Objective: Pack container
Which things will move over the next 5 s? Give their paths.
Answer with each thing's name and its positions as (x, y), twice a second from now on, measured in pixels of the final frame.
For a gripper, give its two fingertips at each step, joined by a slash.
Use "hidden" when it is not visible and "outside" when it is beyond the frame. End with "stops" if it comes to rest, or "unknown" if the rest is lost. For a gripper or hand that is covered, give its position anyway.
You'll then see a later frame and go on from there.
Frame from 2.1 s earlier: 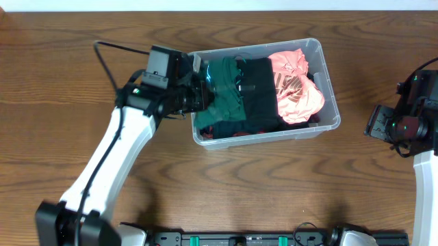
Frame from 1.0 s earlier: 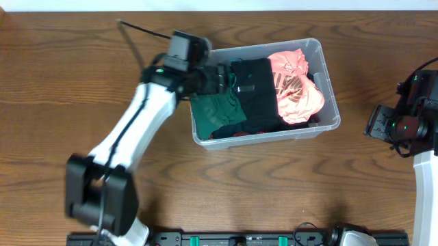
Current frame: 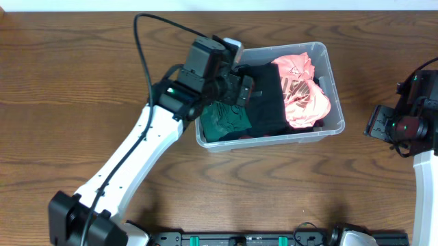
robot's left gripper: (220, 73)/(252, 85) (231, 82)/(258, 93) (232, 66)/(262, 80) (269, 68)/(298, 87) (268, 86)/(294, 104) (225, 70)/(259, 89) (107, 88)/(146, 84) (96, 124)/(136, 116) (98, 156)/(138, 147) (102, 166)/(141, 158) (102, 167)/(141, 158)
robot's right gripper: (372, 122)/(399, 132) (372, 122)/(399, 132) (372, 122)/(399, 132) (370, 123)/(398, 133) (370, 123)/(398, 132) (365, 110)/(401, 120) (347, 97)/(386, 104) (350, 122)/(394, 128) (349, 152)/(395, 158) (342, 171)/(386, 177) (340, 164)/(385, 166)

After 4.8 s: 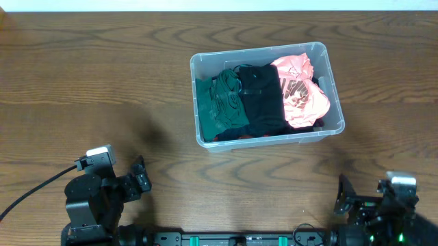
robot's left gripper: (102, 167)/(141, 158) (102, 167)/(141, 158) (102, 167)/(141, 158) (102, 167)/(141, 158) (102, 167)/(141, 158) (102, 167)/(141, 158) (103, 167)/(142, 158) (101, 165)/(140, 157) (109, 152)/(145, 144) (115, 142)/(150, 137) (115, 141)/(150, 137)
robot's right gripper: (342, 175)/(386, 179) (335, 138)/(382, 136) (322, 139)/(363, 135) stops

